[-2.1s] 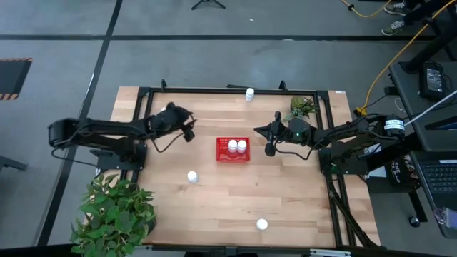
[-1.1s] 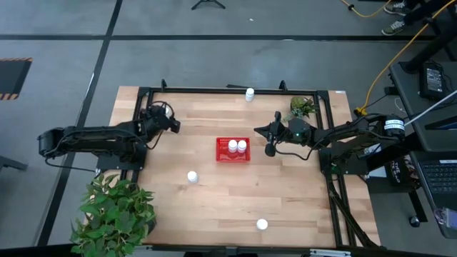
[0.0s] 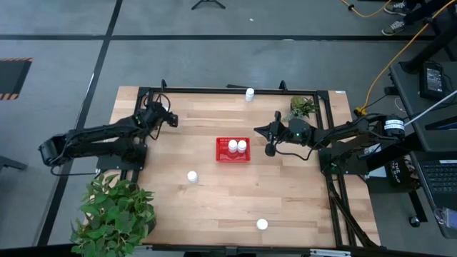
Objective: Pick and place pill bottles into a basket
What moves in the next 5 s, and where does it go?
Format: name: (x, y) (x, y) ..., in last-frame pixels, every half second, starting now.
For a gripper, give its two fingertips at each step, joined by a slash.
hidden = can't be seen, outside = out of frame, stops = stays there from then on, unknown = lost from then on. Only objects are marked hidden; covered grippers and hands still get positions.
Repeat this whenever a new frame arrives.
white pill bottle: (166, 112) hidden (166, 112) (166, 112) (166, 112) (166, 112) (166, 112) (167, 112) (172, 113) (179, 115) (185, 119)
robot's left gripper: (161, 111)/(172, 113) (160, 111)/(171, 113) (160, 109)/(171, 111) (160, 109)/(171, 112) (161, 110)/(171, 112) (161, 111)/(170, 113) (161, 111)/(169, 113) (163, 111)/(169, 113) (168, 112)/(174, 115) (176, 116)/(181, 120) (178, 117)/(181, 120)

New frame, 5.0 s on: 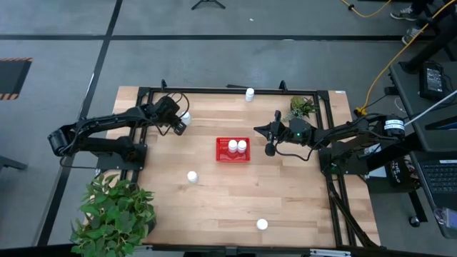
white pill bottle: (185, 119) (185, 118) (186, 118) (185, 117) (185, 116) (185, 116) (190, 114) (204, 111) (219, 122) (221, 135) (223, 142)
robot's left gripper: (178, 117)/(181, 120) (179, 113)/(185, 119) (179, 113)/(186, 119) (183, 113)/(190, 119) (183, 113)/(190, 119) (184, 114)/(188, 118) (191, 111)/(195, 116) (207, 108)/(209, 113) (222, 119)/(223, 125) (223, 131)/(222, 138) (224, 139)/(223, 146)
robot's right gripper: (254, 129)/(254, 129) (254, 129)/(254, 129) (254, 129)/(254, 129) (254, 129)/(254, 129) (254, 129)/(254, 129) (254, 129)/(254, 129) (254, 129)/(254, 129) (254, 129)/(254, 129) (254, 129)/(254, 129) (256, 141)/(256, 140) (260, 146)/(260, 146)

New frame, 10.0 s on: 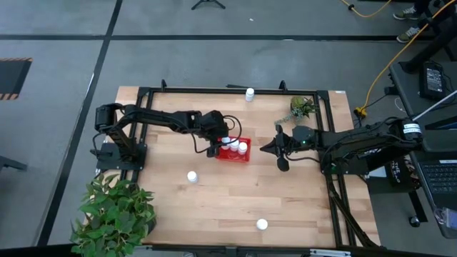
robot's left gripper: (226, 138)/(226, 145) (226, 138)/(226, 145) (226, 138)/(226, 146) (226, 135)/(226, 143) (227, 137)/(226, 145) (222, 127)/(222, 136) (207, 132)/(207, 134) (206, 143)/(206, 143) stops
robot's right gripper: (260, 150)/(260, 150) (260, 150)/(260, 150) (260, 150)/(260, 150) (260, 150)/(260, 150) (260, 150)/(260, 150) (260, 149)/(260, 149) (260, 152)/(260, 152) (262, 161)/(262, 161) (265, 181)/(265, 181) (269, 207)/(269, 207) (269, 227)/(269, 227)

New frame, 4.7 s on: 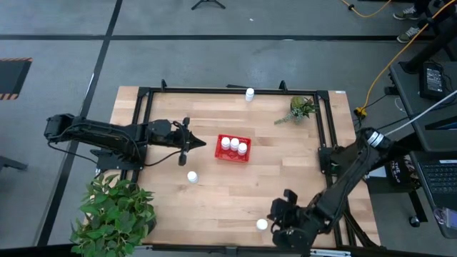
robot's right gripper: (269, 217)/(269, 217) (268, 227)/(268, 227) (267, 227)/(269, 219) (265, 231)/(270, 215) (267, 227)/(271, 212) (265, 231)/(269, 216) (263, 232)/(267, 218) (260, 231)/(265, 216) (259, 229)/(263, 217) (260, 227)/(262, 218) (259, 224)/(261, 216)

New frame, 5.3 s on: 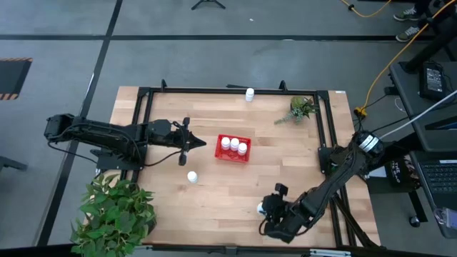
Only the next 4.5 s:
white pill bottle: (262, 208) (258, 181) (251, 156) (244, 154) stops
robot's right gripper: (261, 211)/(263, 203) (257, 186)/(257, 178) (251, 160)/(251, 153) (244, 159)/(243, 152) (242, 158)/(242, 151) (242, 158)/(242, 151) (242, 154)/(242, 147) (243, 157)/(243, 150) stops

